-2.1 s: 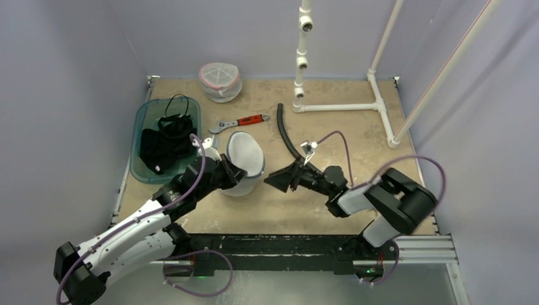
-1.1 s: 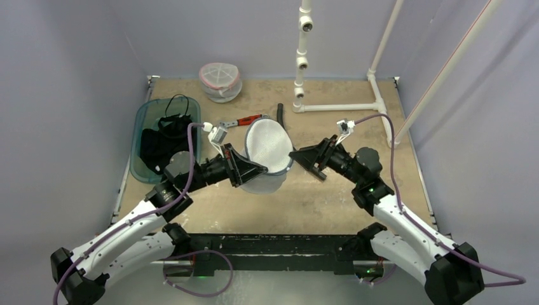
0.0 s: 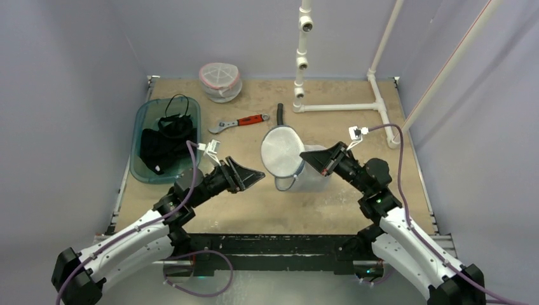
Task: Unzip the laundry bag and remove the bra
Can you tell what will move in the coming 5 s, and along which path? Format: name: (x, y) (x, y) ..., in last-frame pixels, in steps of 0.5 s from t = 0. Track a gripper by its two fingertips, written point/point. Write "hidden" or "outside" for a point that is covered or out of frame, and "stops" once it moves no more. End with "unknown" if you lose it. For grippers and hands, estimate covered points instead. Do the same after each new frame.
white mesh laundry bag with grey trim: (293, 159) (279, 155) (286, 163) (287, 165) (288, 167) (286, 162) (270, 144) (261, 141) (261, 144) (266, 144) (267, 144)
robot's left gripper: (257, 175)/(264, 174) (269, 179)/(275, 175) (267, 180)/(271, 173) (276, 179)/(279, 172) (281, 179)/(284, 174) (278, 170)/(279, 170) (266, 137)/(267, 137) (263, 144)/(264, 144) (253, 144)/(254, 144) (260, 146)/(261, 146) (262, 146)/(263, 146)
robot's right gripper: (301, 153)/(301, 153) (299, 151)/(299, 151) (300, 156)/(300, 156) (300, 160)/(300, 160) (300, 166)/(300, 166) (296, 169)/(303, 168) (295, 166)/(305, 159) (285, 164)/(292, 158) (282, 168)/(283, 161) (279, 169)/(279, 163) (278, 169)/(277, 164)

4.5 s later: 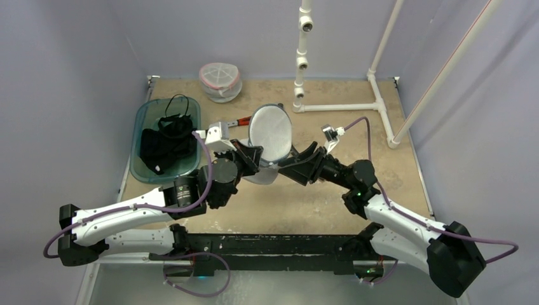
white mesh laundry bag with grey trim: (266, 144) (267, 143) (267, 143) (269, 142) (270, 142) (271, 142) (271, 145) (269, 147) (275, 156) (282, 169) (283, 170)
robot's left gripper: (260, 146)/(261, 146) (262, 146)/(263, 145) (262, 145)/(263, 144) (264, 145)/(265, 145) (266, 145)/(267, 144) (266, 145)/(267, 144) (265, 147)/(266, 147) (263, 151)/(264, 151) (260, 159)/(261, 159) (254, 166)/(267, 163) (254, 176)/(267, 171)
robot's right gripper: (279, 169)/(279, 163) (278, 169)/(277, 164) (279, 172)/(278, 165) (276, 171)/(276, 166) (277, 167)/(276, 165) (277, 163)/(277, 162) (280, 165)/(280, 165) (293, 158)/(293, 158) (300, 165)/(300, 165) (301, 181)/(301, 181) (302, 181)/(305, 180)

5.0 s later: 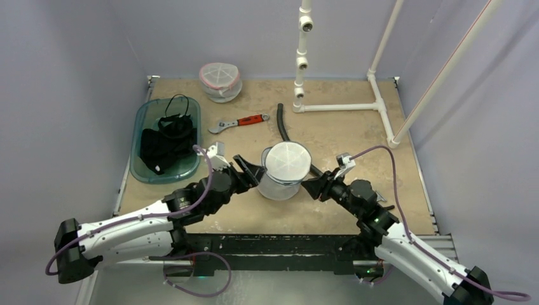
white mesh laundry bag with grey trim: (283, 170) (284, 172) (285, 173) (282, 171) (273, 175) (256, 192) (256, 187) (261, 177) (258, 175) (255, 176) (253, 179)
white bra with black straps: hidden hidden hidden hidden hidden (254, 190) (256, 185) (259, 177) (256, 175) (253, 176) (251, 179)
robot's left gripper: (251, 172)/(265, 167) (241, 158)/(258, 154) (255, 152)/(272, 153) (262, 159)/(264, 159) (260, 129)/(261, 129) (259, 147)/(260, 147) (259, 134)/(260, 134) (241, 175)/(242, 174) (234, 175)/(235, 175) (224, 174)/(228, 172) (224, 184)/(225, 184)
robot's right gripper: (301, 182)/(307, 180) (302, 162)/(319, 162) (303, 147)/(320, 149) (300, 150)/(317, 149) (303, 149)/(319, 145) (299, 156)/(313, 151) (301, 165)/(314, 159) (300, 174)/(313, 169) (282, 177)/(295, 171) (256, 170)/(267, 163) (252, 177)/(268, 169)

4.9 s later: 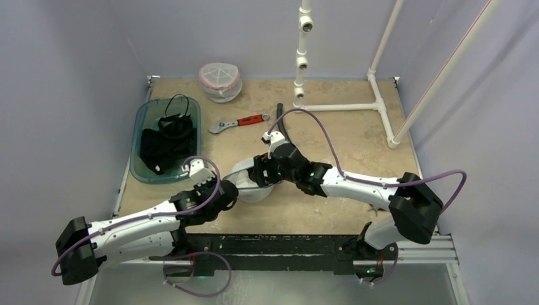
white mesh laundry bag with grey trim: (253, 179) (255, 181) (258, 184) (261, 186) (259, 189) (262, 186) (265, 183) (265, 182) (268, 188) (271, 183) (280, 182)
white bra with black straps: (251, 179) (253, 183) (257, 187) (259, 189) (259, 191) (262, 188) (265, 185) (265, 183) (268, 182) (270, 176) (273, 172)
robot's left gripper: (224, 182)/(225, 182) (229, 185)/(230, 185) (238, 186)/(238, 186) (240, 188)/(241, 187) (239, 188)/(240, 188) (234, 189)/(235, 189) (232, 184)/(233, 183) (242, 172)/(243, 172) (245, 156)/(246, 155) (242, 163)/(243, 162) (245, 171)/(246, 171)
robot's right gripper: (252, 176)/(267, 168) (253, 182)/(269, 175) (256, 188)/(273, 184) (259, 193)/(275, 191) (263, 194)/(265, 194) (264, 190)/(264, 190) (268, 185)/(268, 185) (265, 188)/(265, 188) (268, 192)/(268, 192) (273, 178)/(273, 178) (276, 166)/(276, 166)

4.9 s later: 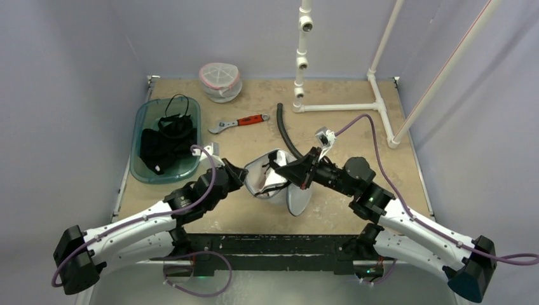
white mesh laundry bag with grey trim: (279, 181) (285, 191) (288, 196) stops
white bra with black straps: (274, 173) (272, 165) (272, 157) (272, 149) (271, 139) (280, 128) (287, 128) (287, 138) (275, 149) (263, 160) (265, 175)
robot's left gripper: (245, 170)/(246, 169) (244, 174)/(245, 174) (237, 172)/(250, 168) (226, 156)/(239, 154) (234, 149)/(249, 152) (233, 161)/(249, 163) (249, 169)/(253, 165) (259, 164)/(254, 160) (248, 141)/(248, 143) (219, 144)/(235, 140) (221, 155)/(238, 150)
robot's right gripper: (276, 168)/(276, 168) (275, 163)/(275, 163) (279, 158)/(279, 158) (282, 145)/(282, 145) (280, 136)/(280, 136) (290, 128)/(290, 128) (303, 127)/(303, 127) (310, 136)/(310, 136) (297, 142)/(297, 142) (268, 150)/(268, 150) (278, 169)/(278, 169)

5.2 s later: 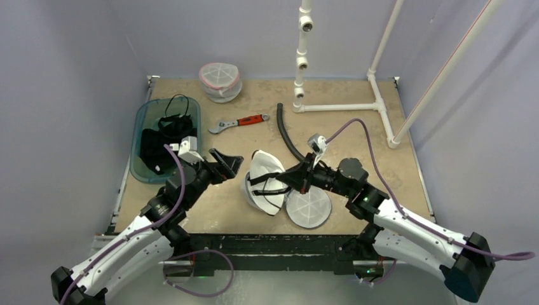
white bra with black straps: (268, 182) (266, 186) (268, 191) (271, 192) (273, 193) (273, 194) (273, 194) (274, 194) (272, 194) stops
robot's right gripper: (277, 175)/(277, 175) (275, 185)/(275, 185) (274, 195)/(280, 192) (280, 192)/(292, 191) (283, 199)/(292, 206) (281, 201)/(289, 210) (284, 192)/(294, 199) (284, 205)/(296, 212) (278, 201)/(286, 207) (275, 205)/(280, 209) (269, 203)/(273, 206)

